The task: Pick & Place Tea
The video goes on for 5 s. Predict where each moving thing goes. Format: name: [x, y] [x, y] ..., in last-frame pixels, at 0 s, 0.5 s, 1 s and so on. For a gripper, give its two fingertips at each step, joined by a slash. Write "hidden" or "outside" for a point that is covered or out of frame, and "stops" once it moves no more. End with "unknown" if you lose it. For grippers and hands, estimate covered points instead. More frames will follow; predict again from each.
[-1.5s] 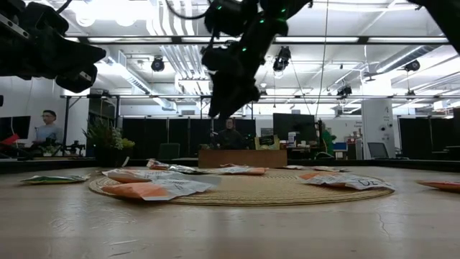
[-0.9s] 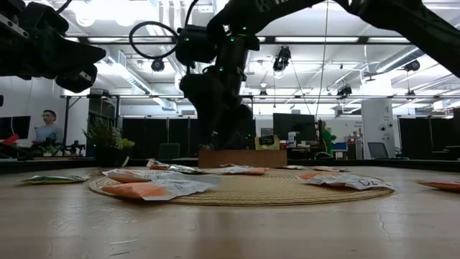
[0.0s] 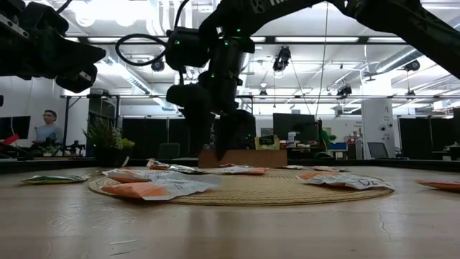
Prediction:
round woven placemat: [241, 186] [241, 186] [241, 186] [234, 188] [227, 189] stops
orange and white tea packet: [140, 176] [140, 176] [140, 176] [129, 177] [120, 178] stops
robot's right gripper: [196, 153]/[217, 157] [200, 163]/[220, 165] [204, 175]/[220, 175] [207, 175]/[207, 175] [206, 164]/[206, 164] [203, 153]/[203, 153] [197, 133]/[197, 133] [195, 130]/[195, 130] [190, 126]/[196, 132] [193, 145]/[196, 147] [199, 163]/[200, 161]

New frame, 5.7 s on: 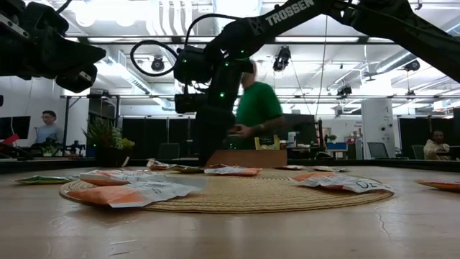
yellow tea packet: [186, 169] [186, 169] [186, 169] [186, 169] [187, 168] [187, 168] [191, 156] [207, 136] [228, 119] [249, 118] [265, 122]
robot's right gripper: [200, 163]/[201, 161] [200, 151]/[202, 151] [199, 160]/[202, 159] [193, 159]/[195, 156] [195, 173]/[197, 171] [196, 172]/[197, 171] [193, 148]/[193, 148] [204, 115]/[204, 115] [225, 101]/[225, 101] [248, 106]/[248, 106] [261, 111]/[261, 111]

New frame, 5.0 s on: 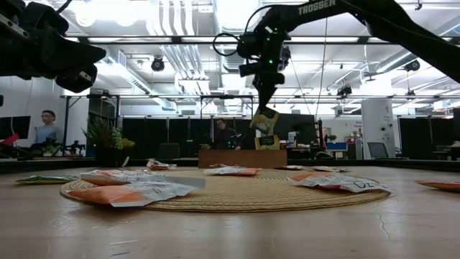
yellow tea packet: [264, 121] [273, 137] [272, 140] stops
robot's right gripper: [261, 110]/[261, 110] [270, 126]/[270, 126] [269, 128]/[269, 128] [269, 128]/[269, 128] [271, 130]/[271, 130] [271, 130]/[270, 130] [273, 127]/[271, 125] [267, 116]/[266, 114] [262, 118]/[262, 118] [275, 129]/[275, 129] [273, 140]/[273, 140]

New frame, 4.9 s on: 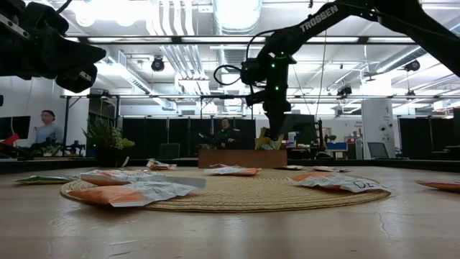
robot's right gripper: [273, 139]/[273, 139] [270, 143]/[270, 143] [272, 143]/[272, 143] [275, 139]/[275, 139] [268, 130]/[268, 130] [260, 119]/[260, 119] [260, 126]/[260, 126] [264, 136]/[264, 136] [261, 126]/[261, 126] [242, 106]/[242, 106] [222, 99]/[222, 99]

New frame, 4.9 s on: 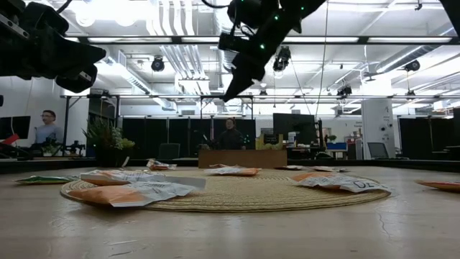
robot's left gripper: [101, 60]/[101, 60] [101, 60]/[101, 60] [101, 60]/[101, 60] [101, 60]/[101, 60] [101, 60]/[101, 60] [101, 60]/[101, 60] [101, 60]/[101, 60] [103, 35]/[103, 35] [99, 7]/[99, 7] [114, 4]/outside [132, 9]/outside
robot's right gripper: [224, 100]/[224, 100] [217, 95]/[220, 97] [204, 78]/[208, 86] [195, 67]/[199, 75] [191, 50]/[191, 63] [190, 42]/[189, 55] [190, 39]/[188, 51] [181, 17]/[184, 36] [177, 2]/[181, 22] outside/[204, 10] outside

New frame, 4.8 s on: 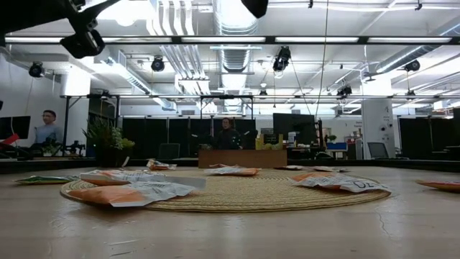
green tea packet: [47, 180] [47, 180] [47, 180] [47, 180] [47, 180] [47, 180] [47, 180] [52, 179] [47, 178] [42, 176] [52, 162]
robot's left gripper: [127, 6]/outside outside [125, 25]/outside [99, 80]/[87, 62] [52, 128]/[35, 119] [71, 145]/[45, 145] [80, 165]/[51, 169] [78, 176]/[51, 178] [58, 181]/[55, 181] [65, 169]/[65, 169] [66, 145]/[66, 145]

